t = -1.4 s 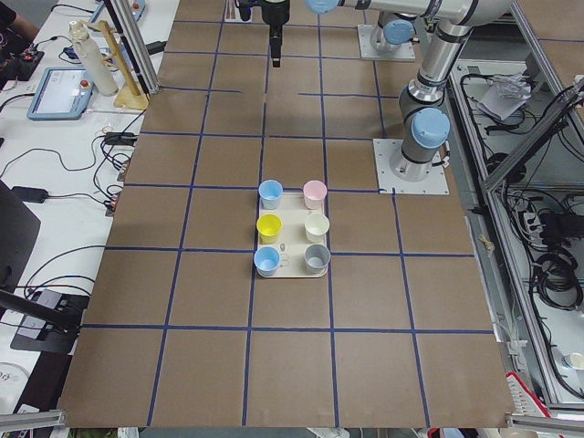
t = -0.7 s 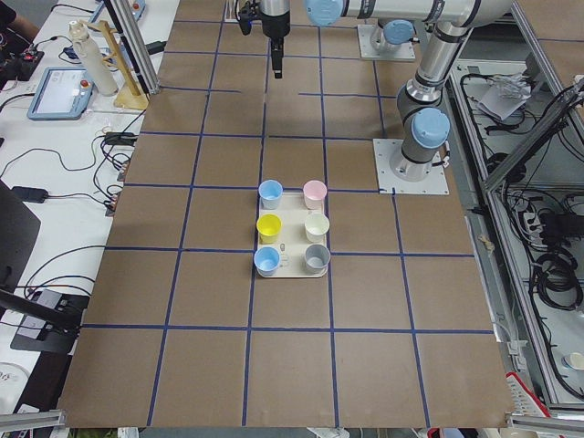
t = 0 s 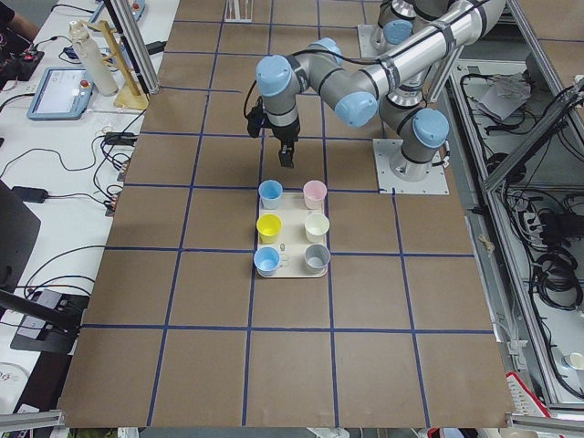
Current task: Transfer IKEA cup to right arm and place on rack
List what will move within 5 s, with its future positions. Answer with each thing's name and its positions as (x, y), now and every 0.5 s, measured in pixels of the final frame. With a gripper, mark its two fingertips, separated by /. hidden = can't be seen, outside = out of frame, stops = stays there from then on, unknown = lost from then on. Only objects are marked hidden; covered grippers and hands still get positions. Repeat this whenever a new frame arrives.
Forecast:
pink cup: (315, 194) (315, 194) (315, 194) (315, 194) (315, 194) (315, 194) (314, 194) (314, 194) (312, 188) (308, 171) (301, 119)
robot's left gripper: (291, 165)/(295, 141) (297, 198)/(302, 175) (306, 203)/(311, 179) (309, 205)/(312, 182) (311, 206)/(312, 184) (313, 208)/(314, 189) (314, 205)/(314, 194) (313, 200)/(313, 200) (312, 200)/(312, 199) (307, 181)/(307, 180) (299, 125)/(299, 125)

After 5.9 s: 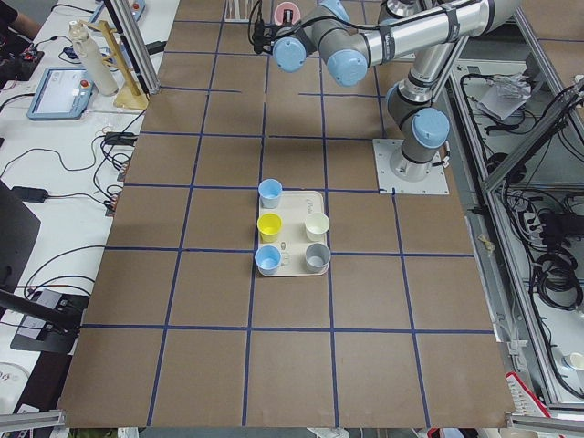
robot's left gripper: (285, 27)/(286, 27) outside outside outside outside outside outside outside outside (284, 27)/outside (276, 79)/(278, 52)

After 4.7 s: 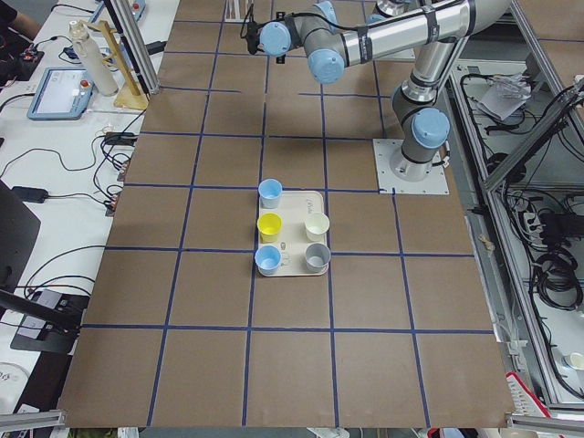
robot's left gripper: (282, 53)/(282, 26) (273, 95)/(277, 73) (264, 80)/(270, 63) (275, 63)/(277, 46) (281, 67)/(282, 50) (282, 75)/(283, 56) stops

